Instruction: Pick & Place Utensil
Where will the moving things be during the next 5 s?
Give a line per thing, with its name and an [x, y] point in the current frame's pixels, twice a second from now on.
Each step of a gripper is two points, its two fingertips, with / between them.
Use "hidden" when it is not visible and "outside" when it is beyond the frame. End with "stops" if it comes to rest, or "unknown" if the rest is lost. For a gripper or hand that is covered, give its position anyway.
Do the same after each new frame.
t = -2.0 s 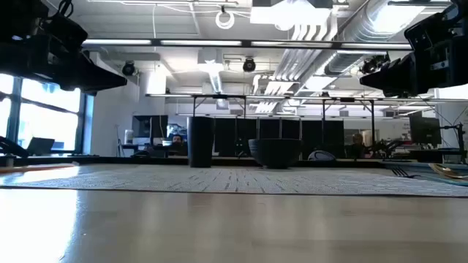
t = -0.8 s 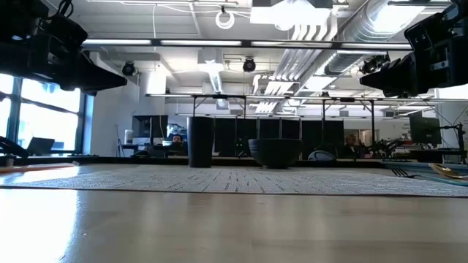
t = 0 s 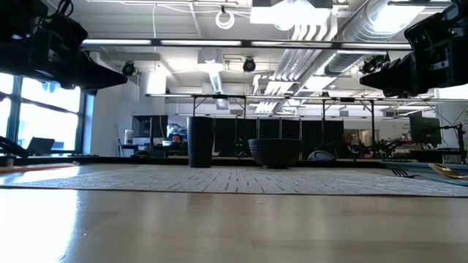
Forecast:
robot's left gripper: [126, 80]/[125, 79] [125, 77]/[124, 75] [125, 79]/[124, 77] [125, 76]/[125, 75] [128, 73]/[128, 71] [129, 72]/[129, 70] [129, 69]/[129, 67] stops
robot's right gripper: [361, 81]/[360, 81] [361, 81]/[360, 81] [359, 59]/[358, 60] [352, 52]/[352, 53] [314, 59]/[314, 59] [267, 88]/[271, 90] [252, 118]/[259, 120] [248, 137]/[259, 137] [251, 145]/[260, 145] [255, 148]/[262, 147] [257, 147]/[261, 146]

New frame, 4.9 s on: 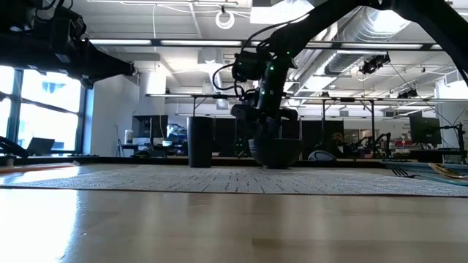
dark bowl: [276, 153] [276, 153] [278, 153] [277, 142] [262, 136] [249, 132] [245, 137] [247, 147] stops
robot's left gripper: [129, 68]/[129, 66] [129, 68]/[129, 66] [129, 68]/[129, 66] [129, 68]/[129, 66] [129, 68]/[129, 66] [129, 68]/[129, 66] [129, 65]/[128, 63] [129, 65]/[128, 63] [128, 64]/[128, 62] [129, 61]/[129, 60] [130, 52]/[129, 51]
robot's right gripper: [257, 147]/[261, 147] [258, 147]/[260, 147] [257, 147]/[258, 147] [259, 135]/[259, 135] [240, 125]/[240, 125] [227, 113]/[227, 113] [232, 131]/[233, 131] [224, 121]/[228, 121] [204, 84]/[212, 83] [195, 112]/[218, 114] [201, 130]/[222, 131]

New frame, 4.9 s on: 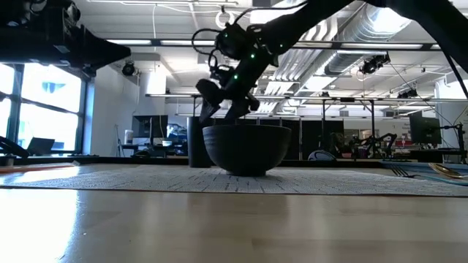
tall dark cup: [200, 142] [198, 142] [195, 142] [195, 142] [195, 140] [216, 123] [262, 100] [308, 78] [330, 104] [330, 132] [328, 140]
robot's left gripper: [130, 52]/[129, 51] [130, 53]/[130, 52] [130, 57]/[130, 56] [130, 59]/[130, 58] [130, 58]/[130, 58] [129, 61]/[130, 60] stops
robot's right gripper: [200, 123]/[221, 125] [196, 132]/[215, 133] [188, 130]/[207, 132] [184, 127]/[204, 129] [183, 121]/[201, 123] [196, 84]/[213, 86] [254, 70]/[271, 64] [297, 59]/[318, 47] [318, 85]/[342, 83] [315, 118]/[337, 116] [313, 121]/[338, 119]

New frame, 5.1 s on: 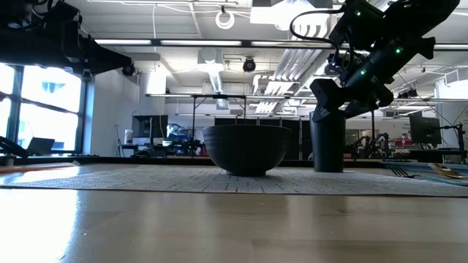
teal-handled fork: [430, 178] [430, 178] [430, 178] [430, 178] [430, 178] [429, 177] [425, 168] [370, 105] [285, 99] [271, 123] [265, 132]
robot's right gripper: [313, 122]/[339, 120] [316, 133]/[341, 131] [346, 126]/[370, 125] [402, 157]/[436, 159] [408, 177]/[424, 179] [418, 181]/[421, 181] [419, 167]/[419, 167] [347, 111]/[347, 111] [262, 105]/[262, 105] [252, 129]/[253, 129] [242, 134]/[243, 134]

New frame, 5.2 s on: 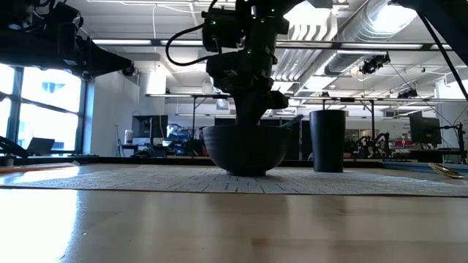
gold spoon: [464, 175] [464, 175] [464, 175] [464, 175] [464, 175] [464, 175] [462, 175] [455, 176] [448, 177] [442, 177] [433, 173]
robot's right gripper: [242, 134]/[244, 135] [258, 103]/[261, 104] [367, 86]/[372, 87] [463, 142]/[466, 140] outside outside outside outside [463, 188]/[459, 184] [462, 191]/[460, 186] [457, 190]/[457, 189]

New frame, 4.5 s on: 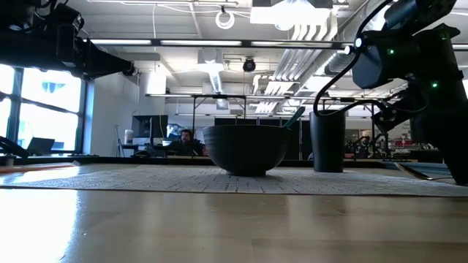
gold spoon: [442, 177] [433, 173] [423, 169] [402, 140] [348, 95] [290, 102] [269, 128] [263, 137] stops
robot's left gripper: [130, 66]/[130, 65] [130, 65]/[130, 64] [130, 65]/[130, 64] [130, 65]/[130, 64] [130, 65]/[130, 64] [130, 65]/[130, 64] [130, 66]/[130, 65] [130, 66]/[130, 65] [130, 66]/[130, 66] [125, 85]/[125, 84] [107, 121]/[108, 121]
robot's right gripper: [462, 191]/[460, 186] [457, 190]/[457, 189] [435, 178]/[435, 178] [419, 162]/[419, 162] [346, 85]/[346, 85] [273, 103]/[273, 103] [260, 124]/[260, 124] [254, 132]/[255, 132] [250, 120]/[251, 121] [209, 87]/[210, 87] [200, 72]/[200, 72]

